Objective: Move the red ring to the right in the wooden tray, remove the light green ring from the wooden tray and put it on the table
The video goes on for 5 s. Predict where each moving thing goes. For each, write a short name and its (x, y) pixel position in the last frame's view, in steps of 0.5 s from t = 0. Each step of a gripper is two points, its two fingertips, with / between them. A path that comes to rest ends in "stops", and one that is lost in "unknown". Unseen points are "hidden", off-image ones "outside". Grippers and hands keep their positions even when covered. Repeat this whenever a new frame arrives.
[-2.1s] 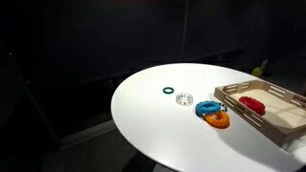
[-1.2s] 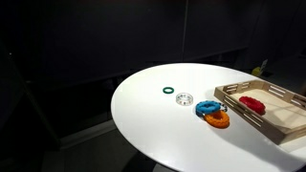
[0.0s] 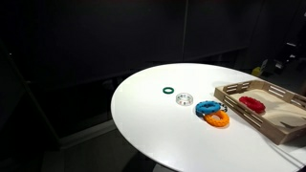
red ring: (252, 105) (252, 105) (252, 105) (252, 105) (252, 105) (252, 105) (255, 104) (257, 100) (261, 96) (263, 99) (263, 99)
gripper: (296, 74)/(277, 75) (294, 81)/(274, 83) (294, 83)/(273, 84) (287, 89)/(266, 91) (277, 97)/(258, 99) (271, 102)/(254, 103) (264, 105)/(258, 106) (265, 102)/(258, 102) (272, 97)/(265, 97) (281, 95)/(263, 95) (279, 94)/(258, 94)

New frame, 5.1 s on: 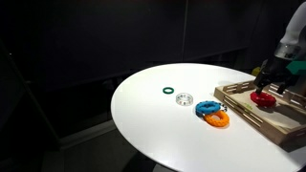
light green ring: (244, 107) (244, 107) (244, 107) (244, 107) (244, 107) (244, 106) (243, 104) (243, 97) (243, 89) (239, 87) (232, 91)
gripper: (278, 94)/(258, 94) (276, 96)/(256, 98) (271, 100)/(252, 102) (266, 104)/(247, 106) (262, 106)/(244, 109) (255, 106)/(243, 107) (249, 105)/(246, 105) (253, 99)/(250, 100) (253, 92)/(250, 93) (246, 85)/(242, 85) (240, 88)/(236, 88)

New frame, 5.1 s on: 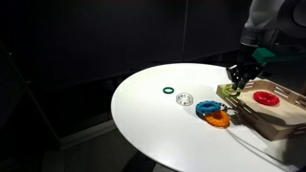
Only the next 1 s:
light green ring: (231, 92) (222, 93) (214, 94)
gripper: (240, 88)/(235, 89) (246, 89)/(229, 91) (259, 84)/(238, 87)

